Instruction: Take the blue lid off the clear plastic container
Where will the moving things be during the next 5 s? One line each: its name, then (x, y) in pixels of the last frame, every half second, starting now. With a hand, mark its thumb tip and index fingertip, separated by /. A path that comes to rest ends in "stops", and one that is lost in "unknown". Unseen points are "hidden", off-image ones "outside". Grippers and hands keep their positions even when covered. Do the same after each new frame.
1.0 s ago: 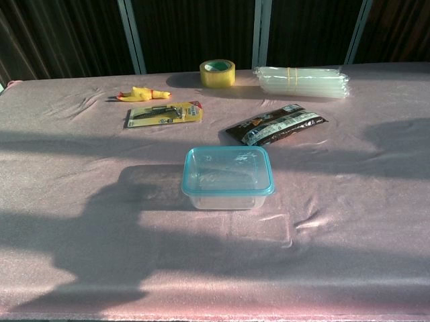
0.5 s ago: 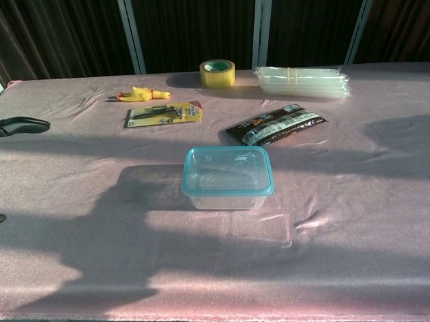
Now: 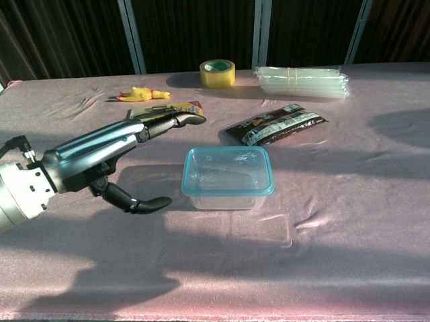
blue plastic lid: (228, 170) (228, 170) (229, 169) (241, 172) (257, 175) (264, 190) (270, 207) (268, 204) (265, 203) (263, 201) (261, 199)
clear plastic container: (228, 180) (228, 180) (229, 179) (241, 183) (256, 187) (263, 200) (269, 214) (266, 212) (264, 210) (262, 208) (260, 207)
left robot hand: (171, 200)/(206, 120) (198, 200)/(229, 135) (211, 202)/(239, 143) (225, 210)/(250, 144) (239, 216)/(263, 140) (245, 233)/(270, 152) (249, 245)/(280, 168) (247, 243)/(276, 168) (245, 242)/(274, 168) (243, 242)/(271, 168) (241, 242)/(269, 170)
right robot hand: outside outside outside outside (429, 209)/(370, 160) (378, 215)/(331, 158) (331, 245)/(294, 205) (313, 245)/(290, 214) (307, 242)/(286, 211) (301, 238)/(282, 206) (300, 229)/(282, 196)

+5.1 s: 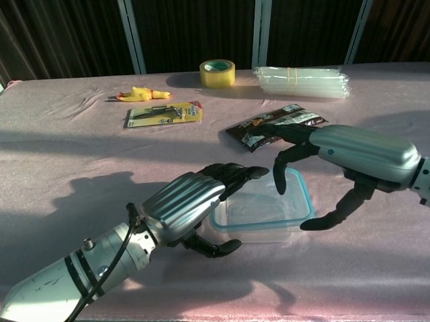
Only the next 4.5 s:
blue plastic lid: (261, 199) (257, 197) (253, 194) (254, 191) (258, 190) (257, 189) (264, 170) (288, 107) (340, 135) (355, 169)
clear plastic container: (260, 207) (258, 207) (254, 202) (254, 200) (258, 202) stops
left robot hand: (241, 242)/(269, 170) (237, 243)/(266, 172) (232, 240)/(261, 170) (227, 239)/(258, 172) (226, 241)/(260, 173) (223, 239)/(258, 170) (220, 228)/(256, 156) (199, 186)/(229, 107) (143, 180)/(168, 104) (79, 188)/(104, 114)
right robot hand: (300, 227)/(282, 194) (293, 209)/(277, 177) (291, 210)/(280, 182) (289, 196)/(280, 170) (285, 189)/(280, 166) (281, 187)/(291, 173) (288, 164)/(307, 158) (311, 124)/(336, 120) (358, 149)/(381, 144) (404, 195)/(414, 170)

